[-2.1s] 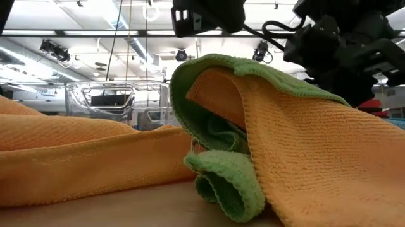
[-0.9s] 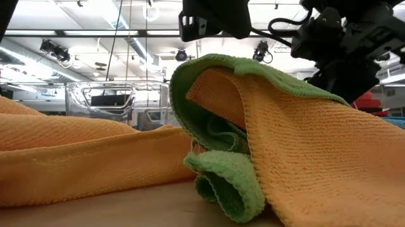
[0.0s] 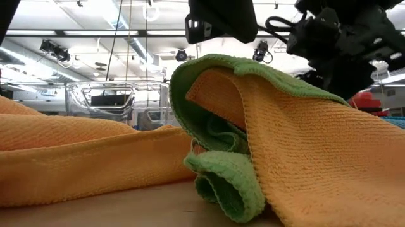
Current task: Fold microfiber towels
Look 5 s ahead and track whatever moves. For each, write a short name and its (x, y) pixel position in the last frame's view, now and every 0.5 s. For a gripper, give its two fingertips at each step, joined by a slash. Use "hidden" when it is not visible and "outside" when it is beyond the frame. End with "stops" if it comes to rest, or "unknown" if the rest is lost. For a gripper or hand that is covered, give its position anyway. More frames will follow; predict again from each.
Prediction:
robot's left gripper: (249, 38)/(252, 32) (249, 41)/(251, 37) (246, 45)/(248, 40) (247, 47)/(249, 43) (244, 52)/(246, 47) (180, 85)/(179, 84) (208, 106)/(204, 102) (214, 113)/(206, 108) (216, 121)/(210, 116) (218, 117)/(213, 109) (221, 119)/(219, 114)
robot's right gripper: (316, 120)/(304, 123) (320, 129)/(315, 130) (324, 121)/(324, 121) (332, 118)/(332, 118) (323, 124)/(322, 124) (325, 117)/(321, 122) (325, 110)/(319, 118) (316, 107)/(310, 114) (312, 105)/(307, 112) (310, 105)/(305, 112) (308, 105)/(303, 112)

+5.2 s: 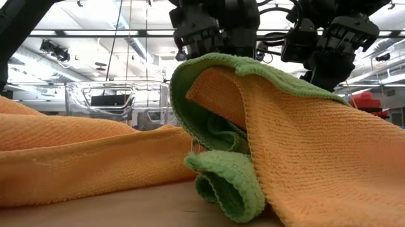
robot's left gripper: (222, 117)/(220, 111) (230, 112)/(229, 109) (227, 111)/(227, 110) (218, 111)/(218, 110) (211, 122)/(210, 121) (208, 122)/(206, 120) (218, 100)/(217, 97) (218, 97)/(218, 95) (218, 98)/(217, 95) stops
robot's right gripper: (308, 105)/(303, 112) (308, 104)/(303, 112) (308, 104)/(303, 112) (308, 104)/(303, 112) (329, 101)/(323, 111) (336, 106)/(335, 120) (323, 116)/(324, 125) (324, 122)/(325, 130) (325, 130)/(326, 134) (328, 128)/(328, 130) (326, 112)/(325, 114)

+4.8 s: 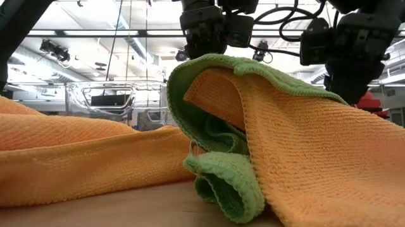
robot's left gripper: (215, 98)/(215, 96) (214, 97)/(214, 94) (214, 95)/(213, 92) (213, 88)/(212, 81) (218, 76)/(214, 62) (243, 68)/(246, 51) outside outside outside outside outside
robot's right gripper: (328, 116)/(327, 118) (316, 110)/(315, 111) (312, 114)/(310, 115) (320, 117)/(316, 118) (324, 114)/(316, 117) (328, 79)/(315, 89) (348, 54)/(338, 69) (390, 29)/(365, 45) outside/(383, 40) outside/(377, 32) (399, 15)/(372, 33)

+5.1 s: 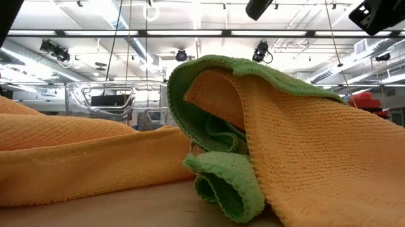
robot's left gripper: outside (296, 59)/(332, 40) (237, 94)/(252, 88) (201, 74)/(191, 72) (211, 55)/(209, 51) (176, 61)/(171, 59) (204, 46)/(201, 44) (235, 67)/(236, 54) (238, 87)/(244, 85) (245, 99)/(256, 100) (234, 98)/(246, 97)
robot's right gripper: (396, 16)/(370, 33) (393, 16)/(369, 33) (336, 36)/(326, 47) (291, 38)/(297, 55) (275, 14)/(277, 31) (269, 33)/(271, 47) (280, 31)/(281, 48) (314, 42)/(309, 59) (342, 53)/(320, 76) (388, 108)/(340, 110) (324, 134)/(299, 113)

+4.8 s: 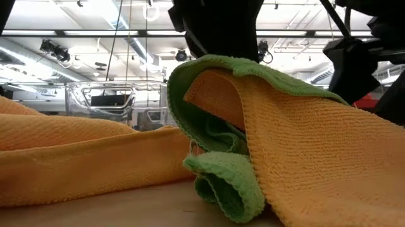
blue microfiber towel: hidden hidden (345, 117) (350, 112) (341, 83) (333, 75) (325, 69) (323, 64) (323, 59) stops
robot's left gripper: (245, 100)/(257, 100) (213, 104)/(220, 104) (210, 104)/(217, 104) (208, 97)/(215, 95) (221, 53)/(229, 38) (250, 43)/(286, 7) (272, 43)/(317, 5) (265, 48)/(298, 32) (264, 52)/(290, 37) (253, 58)/(263, 53) (257, 32)/(258, 32)
robot's right gripper: (358, 132)/(318, 117) (317, 150)/(301, 127) (316, 124)/(306, 110) (320, 121)/(317, 118) (334, 59)/(333, 59) (333, 54)/(332, 55) (320, 34)/(320, 36) (326, 16)/(325, 17) (323, 10)/(323, 12) (336, 3)/(335, 4) outside

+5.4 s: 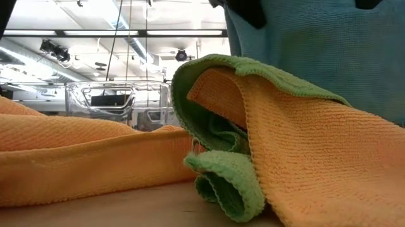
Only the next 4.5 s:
blue microfiber towel: (324, 58) (319, 67) (316, 62) (330, 58) (347, 57) (352, 59) (358, 61) (366, 66) (371, 70) (365, 70)
robot's left gripper: (260, 25)/(260, 25) (255, 37)/(255, 37) (259, 32)/(259, 32) (276, 7)/(276, 7) outside outside outside outside outside outside
robot's right gripper: (373, 13)/(370, 17) (361, 47)/(359, 49) (342, 33)/(340, 35) (375, 36)/(371, 38) outside outside outside outside outside outside

